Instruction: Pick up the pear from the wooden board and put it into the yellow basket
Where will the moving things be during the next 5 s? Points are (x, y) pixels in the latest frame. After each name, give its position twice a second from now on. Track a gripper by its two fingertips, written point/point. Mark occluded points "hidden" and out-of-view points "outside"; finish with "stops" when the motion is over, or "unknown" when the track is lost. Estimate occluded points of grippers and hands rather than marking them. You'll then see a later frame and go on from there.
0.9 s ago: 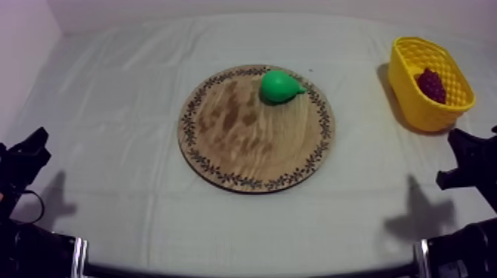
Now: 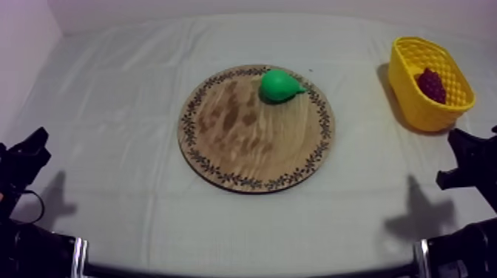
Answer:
robot's right gripper: (446, 137)/(447, 137) (446, 137)/(447, 137) (452, 114)/(452, 114) (431, 23)/(431, 22) outside (323, 1)/(323, 0) (305, 28)/(305, 28) (294, 48)/(295, 46) (284, 66)/(292, 33) (280, 82)/(286, 45) (276, 100)/(282, 66)

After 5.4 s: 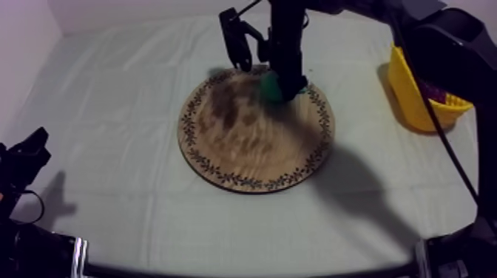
green pear: (280, 86) (284, 72) (291, 45) (368, 20) (438, 8) (449, 56) (429, 89) (424, 97) stops
robot's right gripper: (271, 110)/(277, 80) (270, 111)/(275, 89) (280, 73)/(287, 51) (335, 7)/outside (412, 14)/(437, 7) (423, 68)/(450, 67) (421, 73)/(454, 73) (442, 62)/(479, 63) (446, 97)/(481, 92) (447, 131)/(451, 130) (443, 136)/(446, 136)

